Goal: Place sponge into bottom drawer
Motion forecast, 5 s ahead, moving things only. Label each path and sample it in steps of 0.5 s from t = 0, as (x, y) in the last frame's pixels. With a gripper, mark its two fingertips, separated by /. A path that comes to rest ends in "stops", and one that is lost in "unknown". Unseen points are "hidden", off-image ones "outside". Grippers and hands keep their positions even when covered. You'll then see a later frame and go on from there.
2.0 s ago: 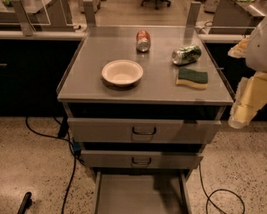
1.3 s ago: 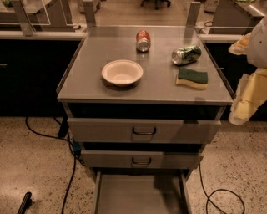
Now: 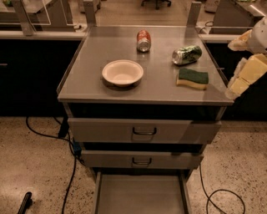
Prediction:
robot gripper: (229, 96)/(229, 46) (220, 98)/(221, 53) (223, 100)/(226, 55) (220, 97)/(224, 55) (217, 93)/(222, 55) (212, 92)/(216, 58) (213, 93)/(218, 58) (205, 95)/(211, 63) (197, 98)/(202, 69) (194, 97)/(199, 70) (192, 96)/(198, 70)

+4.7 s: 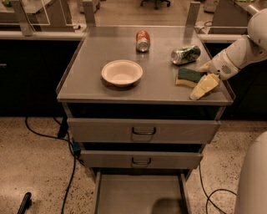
green and yellow sponge: (192, 78) (192, 78) (192, 78) (191, 78) (190, 79) (200, 79) (210, 79) (220, 109) (216, 128) (214, 158) (213, 168)
robot gripper: (193, 97)/(199, 70) (192, 96)/(198, 70) (191, 95)/(198, 70) (191, 92)/(197, 70) (191, 87)/(196, 72) (201, 90)/(208, 73) (211, 93)/(220, 73) (219, 124)/(232, 104) (214, 142)/(227, 124) (212, 171)/(224, 157) (210, 181)/(223, 168)

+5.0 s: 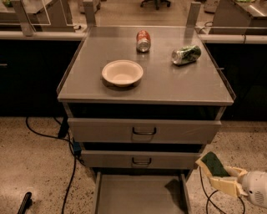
green and yellow sponge: (213, 168) (207, 176) (196, 189) (194, 192) (188, 195) (181, 199) (174, 204) (168, 199) (165, 195) stops
robot gripper: (210, 181)/(223, 168) (204, 187)/(217, 178) (194, 197)/(205, 191) (192, 200)/(203, 194) (187, 203)/(196, 197) (180, 205)/(188, 200) (173, 208)/(180, 204) (166, 204)/(174, 200) (163, 199)/(170, 195) stops

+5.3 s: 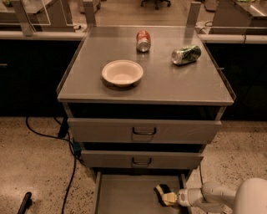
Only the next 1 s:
green and yellow sponge: (164, 194) (163, 197) (164, 205)
robot gripper: (163, 197)/(170, 194) (160, 198)/(169, 194) (157, 197)/(169, 196)

